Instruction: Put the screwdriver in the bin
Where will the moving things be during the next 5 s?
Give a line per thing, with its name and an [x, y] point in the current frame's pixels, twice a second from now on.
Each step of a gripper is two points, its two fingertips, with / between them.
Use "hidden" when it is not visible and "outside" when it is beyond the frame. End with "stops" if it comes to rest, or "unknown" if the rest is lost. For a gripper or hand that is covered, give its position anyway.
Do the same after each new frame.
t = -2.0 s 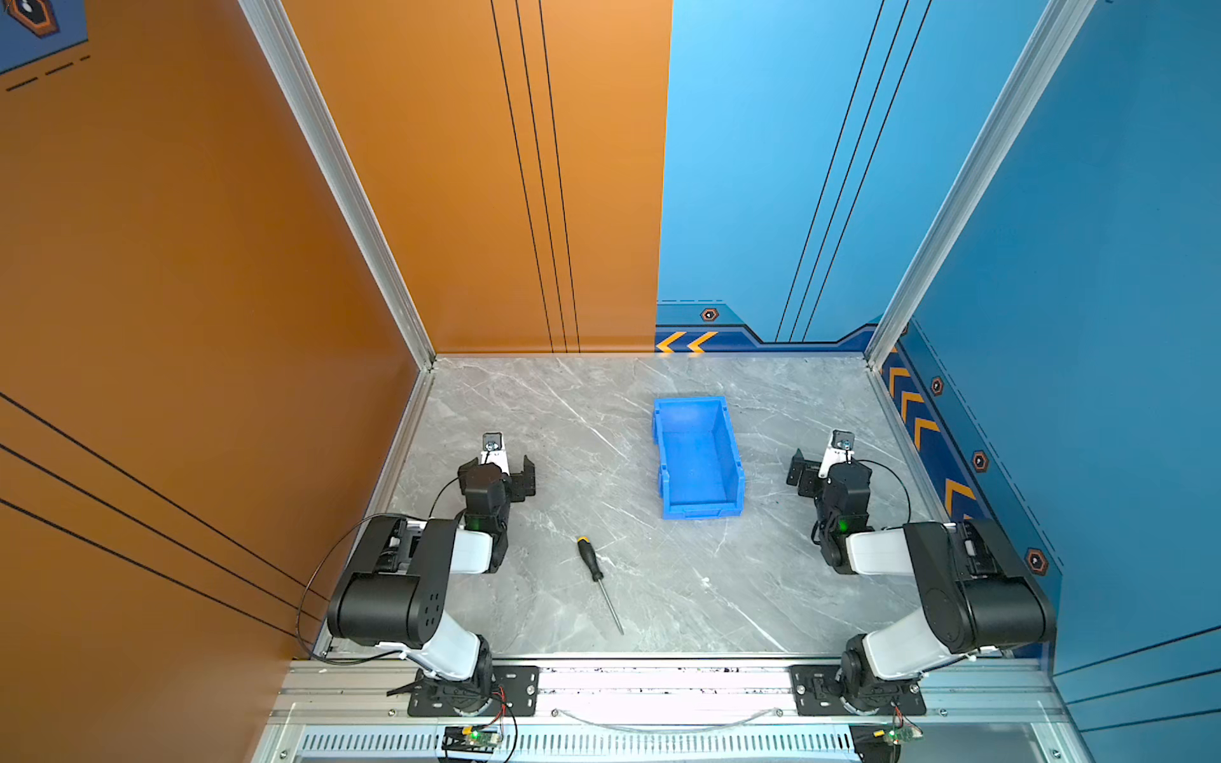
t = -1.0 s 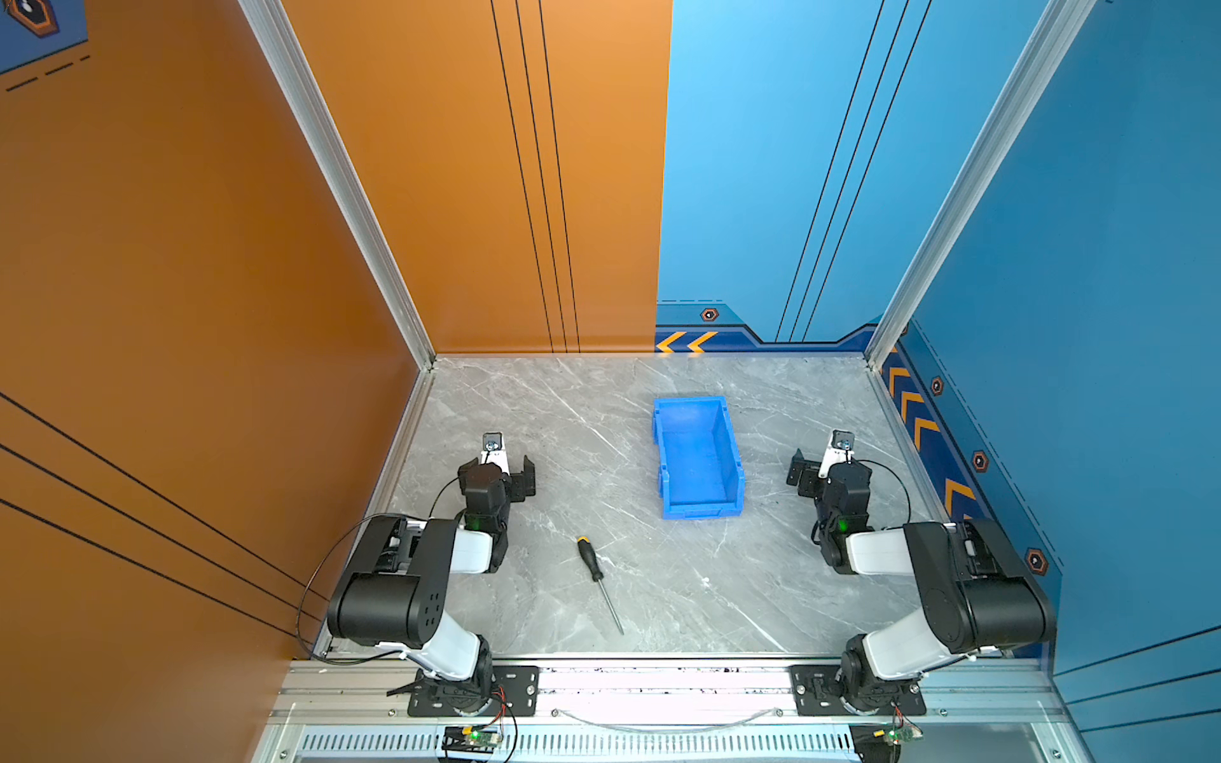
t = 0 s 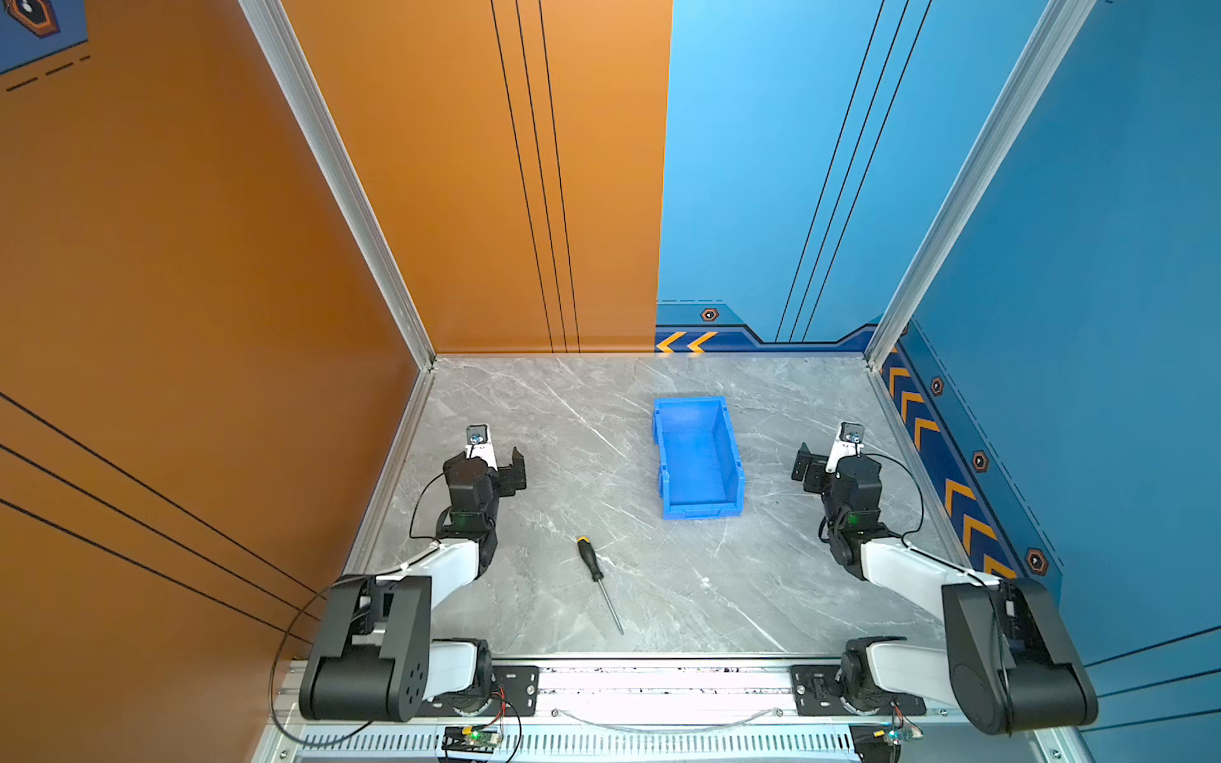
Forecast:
black and yellow screwdriver: [599, 582] [599, 582] [599, 582] [599, 582] [599, 582] [599, 582] [599, 582] [610, 574] [645, 536] [694, 477] [702, 458]
left gripper: [460, 454]/[517, 448] [473, 444]/[527, 438] [514, 471]/[560, 464] [555, 511]/[597, 507] [574, 548]/[614, 542] [576, 560]/[610, 553] [584, 565]/[601, 559] [596, 557]/[613, 553] [634, 517]/[651, 513] [684, 460]/[701, 458] [692, 442]/[710, 440]
right gripper: [803, 444]/[858, 454] [793, 443]/[848, 451] [728, 501]/[775, 496] [697, 554]/[739, 535] [687, 573]/[727, 548] [687, 575]/[728, 549] [691, 574]/[733, 547] [698, 559]/[743, 537] [725, 520]/[773, 509] [754, 489]/[803, 486] [759, 483]/[807, 483]

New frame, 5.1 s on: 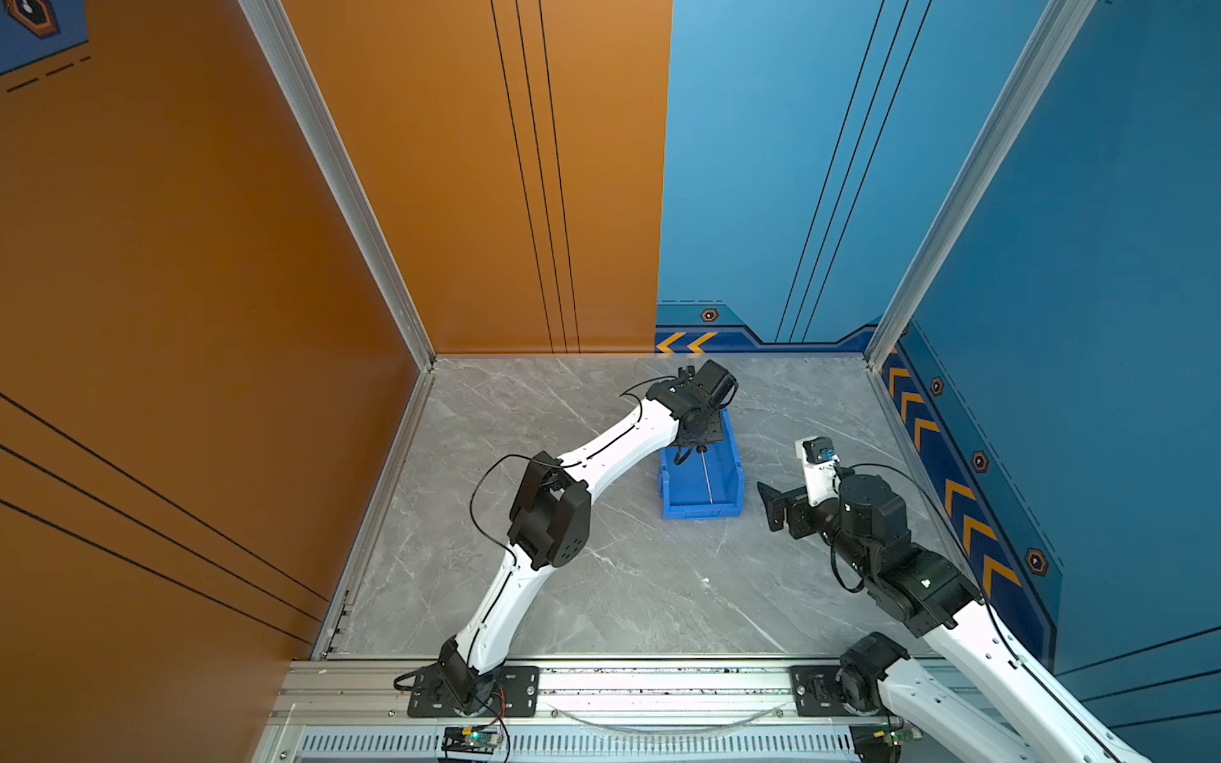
left gripper: [693, 441]/[710, 439] [687, 443]/[704, 441] [684, 447]/[703, 445] [681, 448]/[711, 446] [684, 446]/[717, 444] [676, 447]/[713, 446] [654, 452]/[694, 453] [583, 443]/[628, 443] [510, 459]/[561, 460] [480, 467]/[544, 469] [464, 472]/[528, 472]
right gripper: [759, 483]/[807, 483] [757, 485]/[807, 483] [758, 485]/[807, 483] [760, 484]/[809, 483] [762, 483]/[811, 483] [764, 481]/[813, 482] [765, 477]/[815, 479] [778, 470]/[829, 475] [787, 469]/[839, 477] [795, 465]/[848, 472] [798, 458]/[852, 465]

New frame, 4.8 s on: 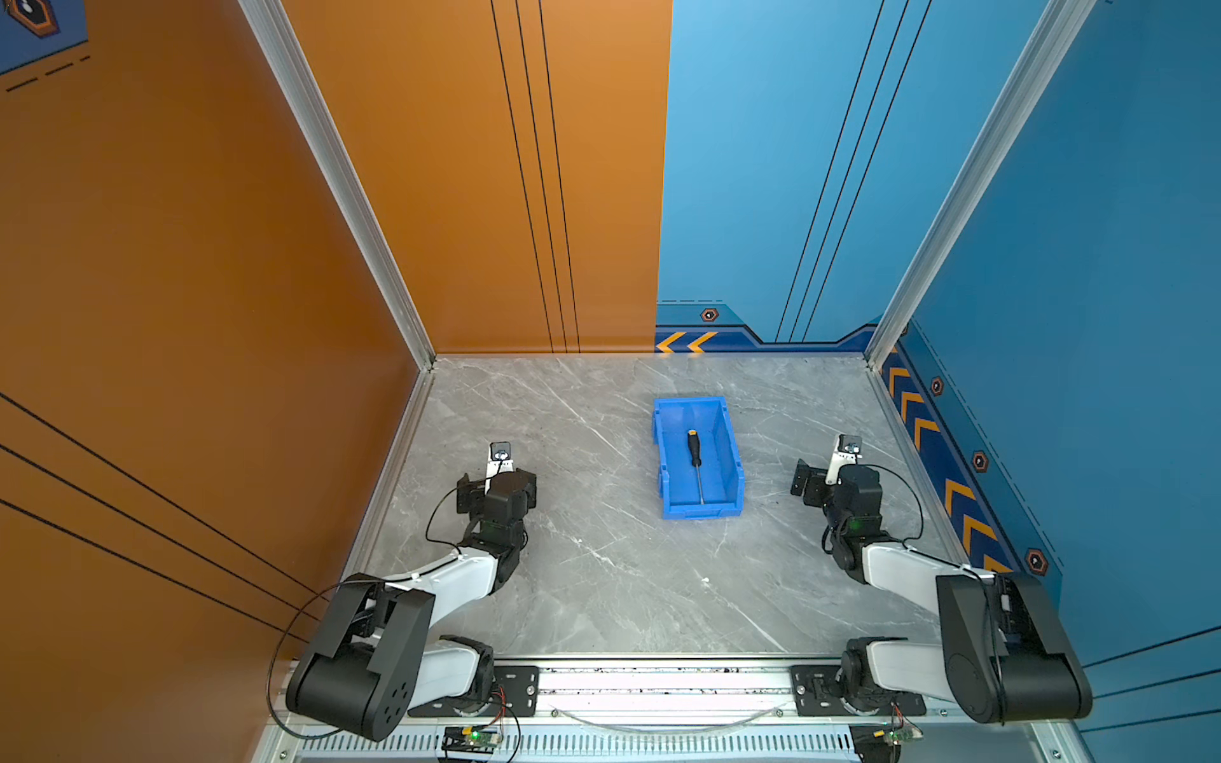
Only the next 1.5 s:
left gripper: [465, 475]/[532, 477] [462, 467]/[520, 461] stops

